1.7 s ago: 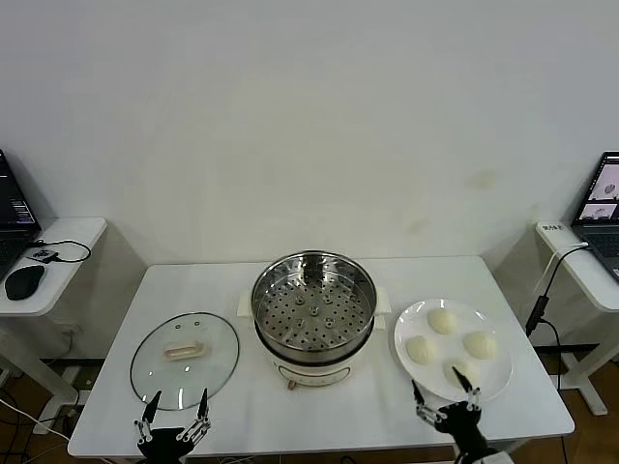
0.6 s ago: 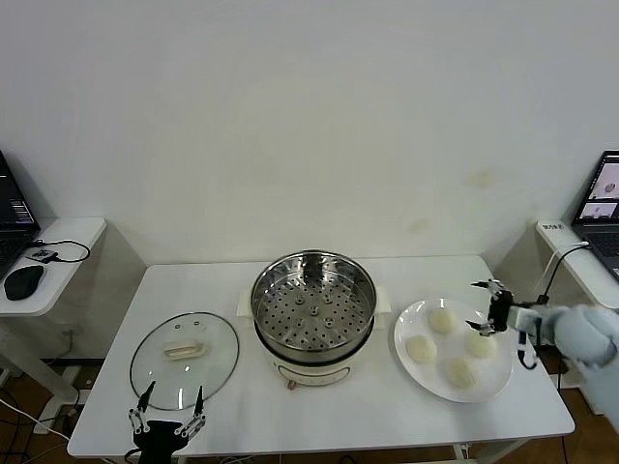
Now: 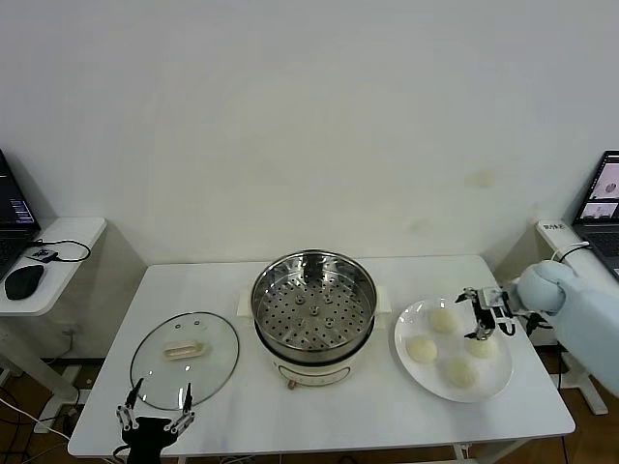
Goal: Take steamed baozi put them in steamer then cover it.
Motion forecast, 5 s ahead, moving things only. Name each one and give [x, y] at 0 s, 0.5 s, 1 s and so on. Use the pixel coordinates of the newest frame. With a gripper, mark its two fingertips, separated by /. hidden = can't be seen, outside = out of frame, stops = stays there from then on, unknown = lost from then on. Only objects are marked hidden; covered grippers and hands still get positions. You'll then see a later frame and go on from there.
white baozi: [442, 320] [442, 320] [442, 318] [442, 303] [412, 264] [341, 248] [306, 266] [304, 277] stops
robot's left gripper: [141, 379]/[187, 383] [134, 378]/[181, 382] [132, 377]/[180, 381] [132, 377]/[180, 380] [133, 372]/[180, 376] [129, 373]/[176, 376] [126, 374]/[173, 377] [128, 375]/[175, 377] [128, 374]/[175, 376] [130, 366]/[178, 370] [131, 365]/[178, 370]
robot's right gripper: [456, 306]/[464, 339] [443, 305]/[450, 336] [440, 308]/[446, 332] [443, 295]/[448, 318] [403, 240]/[410, 265] [320, 240]/[334, 264] [293, 264]/[315, 281] [296, 277]/[320, 288] [294, 270]/[324, 287] [344, 253]/[367, 284] [422, 276]/[437, 312]

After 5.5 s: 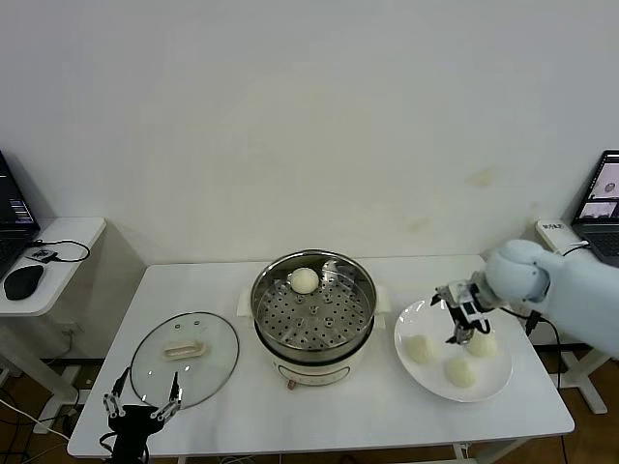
white baozi: [421, 349] [421, 349] [422, 349] [423, 342] [425, 310] [383, 275] [345, 286] [308, 297] [278, 306] stops
robot's left gripper: [128, 368]/[175, 372] [122, 370]/[170, 374] [121, 370]/[168, 373] [124, 369]/[171, 372] [129, 362]/[177, 367] [126, 361]/[174, 365] [118, 364]/[166, 367] [118, 363]/[166, 366] [117, 362]/[165, 365] [121, 357]/[169, 361] [128, 362]/[175, 366]
robot's right gripper: [435, 313]/[447, 348] [429, 332]/[439, 366] [421, 337]/[430, 368] [424, 334]/[431, 358] [429, 292]/[435, 319] [365, 258]/[369, 286] [308, 281]/[311, 307] [285, 295]/[287, 321] [282, 290]/[285, 321] [342, 271]/[353, 306] [436, 301]/[453, 338]

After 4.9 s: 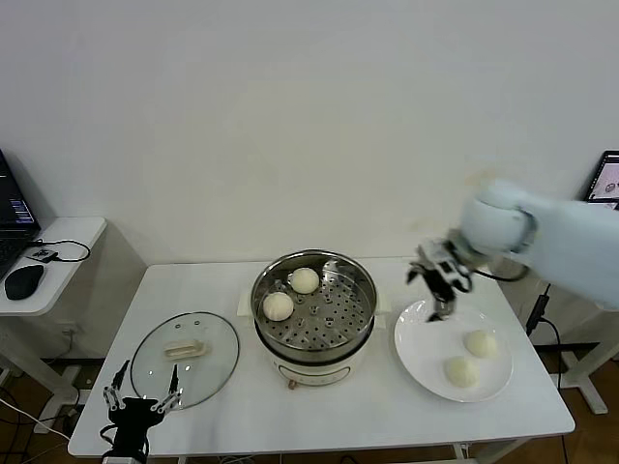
white baozi: [461, 372] [462, 372] [463, 371] [464, 371] [465, 368] [435, 339] [384, 294] [346, 278] [329, 306] [315, 328] [315, 329]
robot's left gripper: [127, 361]/[174, 365] [129, 369]/[176, 373] [126, 373]/[172, 376] [126, 372]/[172, 376] [126, 372]/[173, 376] [128, 367]/[175, 371] [124, 368]/[171, 371] [114, 368]/[162, 371] stops
robot's right gripper: [420, 291]/[437, 329] [465, 337]/[480, 375] [464, 353]/[477, 391] [461, 358]/[472, 391] [461, 361]/[469, 387] [457, 324]/[463, 350] [400, 256]/[407, 283] [321, 276]/[334, 301] [300, 311]/[322, 329] [305, 322]/[333, 339] [314, 285]/[343, 312]

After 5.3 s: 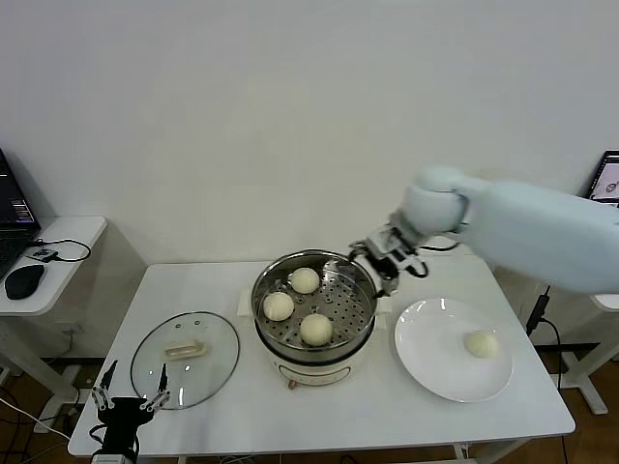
white baozi: [481, 344] [481, 344] [481, 344] [481, 344] [481, 344] [483, 339] [462, 299] [392, 265] [346, 278] [340, 294] [341, 300]
robot's right gripper: [357, 267]/[379, 301] [441, 288]/[455, 324] [475, 317]/[486, 352] [478, 326]/[488, 360] [480, 331]/[488, 361] [482, 331]/[488, 354] [465, 292]/[471, 317] [393, 249]/[398, 275] [346, 268]/[349, 294] [344, 286]/[347, 311] [344, 274]/[346, 308]

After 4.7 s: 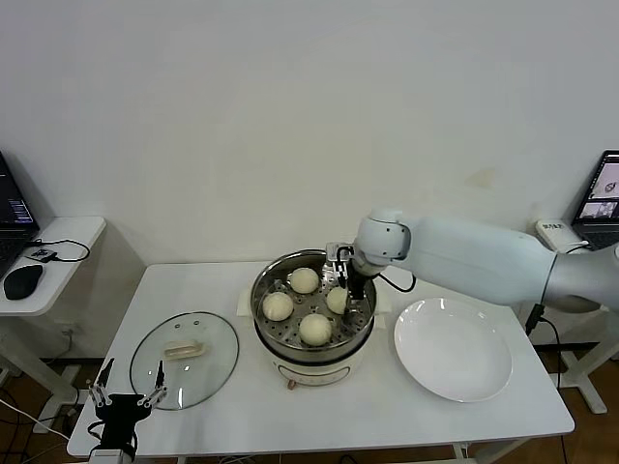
glass lid with cream handle: [185, 361] [185, 361] [185, 361] [185, 361] [185, 361] [185, 361] [184, 361] [183, 361] [182, 361] [166, 352] [148, 325]
robot's left gripper: [112, 359]/[159, 361] [112, 357]/[160, 358] [117, 356]/[164, 358] [125, 353]/[171, 357] [142, 341]/[172, 361] [164, 334]/[178, 358] [170, 319]/[179, 343] [172, 318]/[180, 338] [176, 327]/[178, 334] [163, 319]/[164, 321] [139, 290]/[140, 293]
robot's right gripper: [344, 287]/[347, 315] [344, 264]/[344, 299] [356, 245]/[341, 280] [406, 236]/[372, 261] [507, 304]/[463, 309] [560, 354]/[511, 351] [570, 375]/[520, 371] [561, 382]/[513, 378] [552, 385]/[505, 382] [542, 383]/[496, 382] [532, 380]/[486, 381]

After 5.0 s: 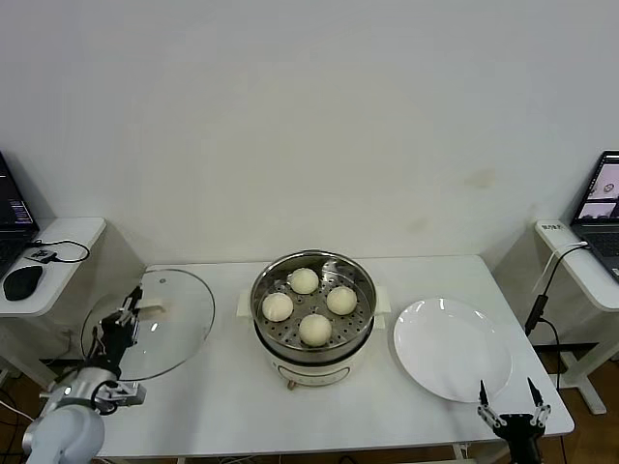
glass lid with cream handle: [148, 325] [196, 310] [244, 297] [287, 293] [309, 297] [313, 300] stops
robot's left gripper: [139, 290]/[140, 293] [170, 260]/[172, 263] [233, 258]/[234, 261] [281, 251]/[281, 254] [305, 256]/[306, 259] [309, 260]/[310, 263] [310, 259]/[311, 266] [297, 261]/[304, 284] [224, 299]/[259, 323] [164, 353]/[210, 356] [147, 383]/[192, 380]
robot's right gripper: [532, 380]/[486, 381] [516, 371]/[472, 373] [498, 361]/[455, 365] [491, 364]/[449, 368] [491, 367]/[449, 372] [487, 369]/[446, 374] [486, 369]/[444, 375] [485, 373]/[444, 379] [476, 374]/[435, 381] [466, 375]/[425, 384] [459, 380]/[418, 389]

